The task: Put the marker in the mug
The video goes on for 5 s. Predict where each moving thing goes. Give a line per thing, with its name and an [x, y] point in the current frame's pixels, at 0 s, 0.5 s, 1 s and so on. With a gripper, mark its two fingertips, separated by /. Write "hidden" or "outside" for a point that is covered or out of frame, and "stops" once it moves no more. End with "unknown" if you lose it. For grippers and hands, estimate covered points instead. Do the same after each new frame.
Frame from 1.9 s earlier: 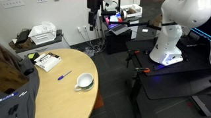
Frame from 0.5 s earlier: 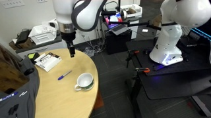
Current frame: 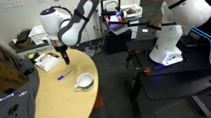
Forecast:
gripper: [64, 56]/[68, 64] [63, 63]/[68, 69] [63, 63]/[67, 69] [63, 66]/[67, 72] [61, 70]/[66, 76] [63, 72]/[68, 77] [63, 72]/[68, 77] [65, 74]/[67, 76] [66, 75]/[66, 75] [65, 74]/[66, 76] [64, 72]/[68, 77]

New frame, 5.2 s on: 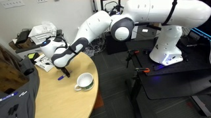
blue-capped marker: [65, 76] [65, 76] [65, 77] [64, 79] [65, 81] [67, 80] [69, 79] [70, 77] [72, 75] [72, 76] [76, 77]
gripper: [64, 71]/[69, 77] [66, 73]/[69, 76] [68, 74]/[69, 75] [66, 77]/[67, 78] [65, 79]/[67, 79] [64, 81]/[66, 81] [69, 81]/[72, 80] [71, 79]/[74, 78] [73, 77]/[76, 77] [73, 77]/[76, 77] [77, 79]/[79, 79]

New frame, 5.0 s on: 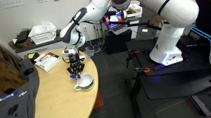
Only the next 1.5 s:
blue-capped marker: [76, 77] [81, 81] [85, 83] [83, 83]
gripper: [77, 79]/[79, 79] [80, 81]/[82, 80] [79, 77]/[87, 75] [78, 75]/[90, 73]

